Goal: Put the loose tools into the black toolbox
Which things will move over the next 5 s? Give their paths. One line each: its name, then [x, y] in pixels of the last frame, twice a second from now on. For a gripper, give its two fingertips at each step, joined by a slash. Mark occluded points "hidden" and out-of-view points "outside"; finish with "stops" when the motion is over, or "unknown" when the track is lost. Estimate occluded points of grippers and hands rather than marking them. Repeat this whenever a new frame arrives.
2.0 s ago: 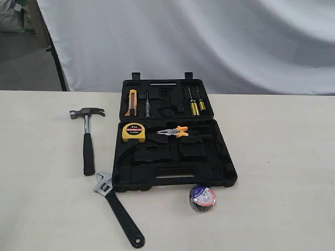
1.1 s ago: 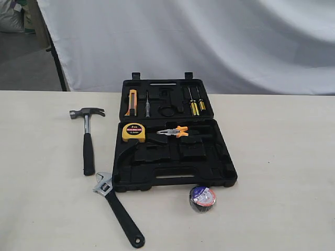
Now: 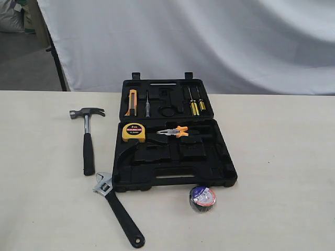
roll of electrical tape: [203, 199] [203, 199] [203, 199] [203, 199] [203, 199] [203, 199] [201, 196] [198, 183] [194, 141] hidden hidden
robot's right gripper: outside outside [318, 201]/[318, 201] [244, 223]/[260, 221] [192, 211]/[223, 196] [184, 198]/[213, 183] [188, 206]/[214, 193] [188, 198]/[211, 187] [186, 154]/[212, 149] [172, 119]/[195, 116] [168, 102]/[187, 99]

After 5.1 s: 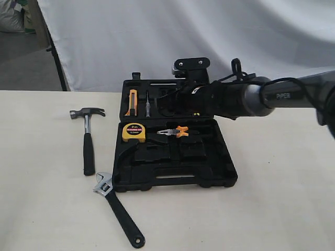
adjustable wrench: [118, 208] [118, 208] [118, 208] [118, 208] [118, 208] [118, 208] [118, 208] [118, 208] [118, 208] [118, 214] [110, 242]
robot's right gripper: [165, 102]/[184, 99] [156, 109]/[173, 106] [158, 109]/[175, 106] [157, 106]/[187, 102] [219, 93]/[219, 93] [178, 136]/[178, 136] [102, 203]/[117, 192] [98, 231]/[119, 210] [102, 221]/[121, 199] [113, 228]/[123, 213] outside

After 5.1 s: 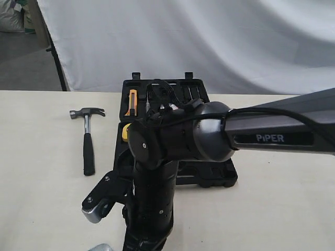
adjustable wrench: [107, 250] hidden hidden hidden hidden hidden hidden hidden [184, 207] [180, 176] [180, 164]
robot's right gripper: outside outside/[128, 237] outside/[109, 236] outside/[107, 242] outside/[117, 241] outside/[125, 245] outside/[124, 246] [130, 241]/[151, 217] [159, 198]/[180, 182] [144, 160]/[162, 144] [149, 164]/[158, 143]

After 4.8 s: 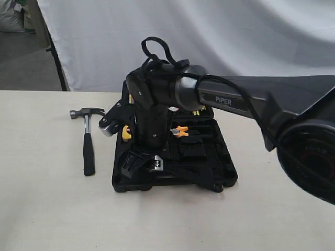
adjustable wrench: [181, 174] [180, 148] [183, 143] [185, 143] [186, 144] [186, 145] [186, 145] [184, 147] [182, 150] stops
robot's right gripper: [144, 169]/[157, 151] [149, 149]/[156, 128] [155, 150]/[159, 130] [151, 148]/[155, 128] [156, 147]/[161, 128] [152, 155]/[162, 119] [162, 129]/[176, 113] [172, 141]/[172, 141] [164, 125]/[164, 125] [159, 153]/[159, 153] [156, 144]/[156, 144]

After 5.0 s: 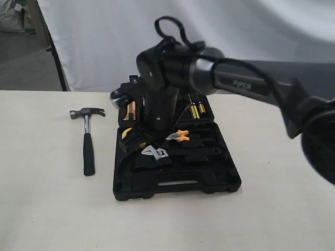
claw hammer: [88, 139] [88, 139] [88, 139] [88, 139] [88, 139] [88, 139] [84, 141] [77, 153] [72, 166] [69, 175] [67, 186]
robot's right gripper: [156, 144]/[156, 144] [168, 121]/[168, 121] [196, 152]/[196, 152] [134, 154]/[134, 154] [78, 164]/[95, 156] [65, 162]/[91, 145] [78, 158]/[94, 149] [77, 166]/[89, 160] [76, 179]/[88, 174] [71, 195]/[83, 188] [69, 200]/[82, 192]

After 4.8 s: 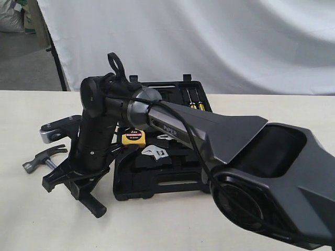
claw hammer: [67, 181] [66, 193] [100, 217] [124, 240] [127, 244] [127, 244] [127, 244] [127, 244] [132, 246] [152, 248] [170, 218]
robot's right gripper: [73, 197]/[85, 189] [60, 204]/[72, 194] [108, 233]/[119, 220] outside outside [136, 216]/[137, 214] [96, 225]/[118, 199] [92, 237]/[114, 213] [97, 233]/[106, 225] outside/[127, 242] [134, 224]/[137, 211]

